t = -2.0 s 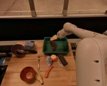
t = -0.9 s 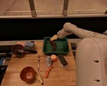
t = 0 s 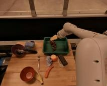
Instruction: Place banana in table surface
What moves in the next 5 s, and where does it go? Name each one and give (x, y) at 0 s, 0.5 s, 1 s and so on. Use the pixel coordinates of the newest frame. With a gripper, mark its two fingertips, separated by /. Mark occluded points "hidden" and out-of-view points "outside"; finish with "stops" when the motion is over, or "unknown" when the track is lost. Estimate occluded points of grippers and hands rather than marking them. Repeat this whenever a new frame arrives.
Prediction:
robot's right gripper: (51, 40)/(58, 38) (48, 42)/(55, 39) (38, 48)/(44, 42) (38, 52)/(44, 45) (40, 53)/(46, 45) (40, 54)/(46, 47) (41, 63)/(48, 55) (38, 69)/(46, 61) (38, 71)/(45, 62) (36, 76)/(43, 66) (34, 79)/(41, 69)

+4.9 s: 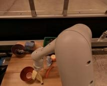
yellow banana: (39, 77) (39, 77) (39, 77) (39, 79) (39, 79) (40, 74) (43, 65) (42, 58) (36, 56) (29, 55) (28, 56)
red bowl: (28, 74) (28, 74) (28, 74) (28, 78) (24, 82) (21, 84) (23, 84) (25, 81) (28, 74) (29, 74) (28, 80)
robot's right gripper: (34, 79)/(41, 69) (33, 81)/(41, 71) (34, 80)/(40, 73) (37, 77)/(39, 76) (38, 77)/(39, 77) (41, 71)/(41, 71) (45, 60)/(46, 60) (43, 54)/(44, 53) (36, 53)/(36, 52) (28, 52)/(28, 51) (26, 52)/(26, 51)

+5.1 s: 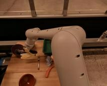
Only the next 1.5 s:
yellow banana: (28, 56) (28, 56) (28, 57) (29, 58)
red bowl: (27, 81) (22, 84) (24, 82) (28, 80)
robot's right gripper: (26, 53)/(26, 51) (24, 55)/(28, 49) (24, 56)/(28, 47) (24, 56)/(28, 47)

